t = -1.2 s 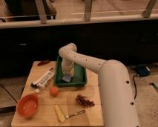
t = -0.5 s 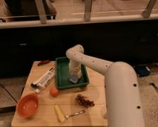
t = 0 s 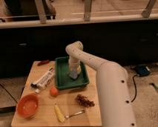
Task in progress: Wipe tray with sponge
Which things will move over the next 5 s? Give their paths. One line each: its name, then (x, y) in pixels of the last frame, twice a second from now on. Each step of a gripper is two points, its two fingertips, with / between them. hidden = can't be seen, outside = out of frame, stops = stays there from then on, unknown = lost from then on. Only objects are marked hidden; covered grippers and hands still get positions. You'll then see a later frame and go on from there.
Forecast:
blue sponge: (74, 75) (66, 78) (68, 81) (74, 79) (72, 76) (71, 79) (74, 81) (76, 76) (72, 75) stops
robot's right gripper: (72, 73)/(72, 73) (64, 77)/(63, 77) (68, 80)/(67, 80) (77, 77)/(76, 77) (72, 73)/(71, 73) (68, 78)/(67, 78) (76, 79)/(76, 78) (75, 74)/(74, 73) (72, 73)/(71, 73) stops

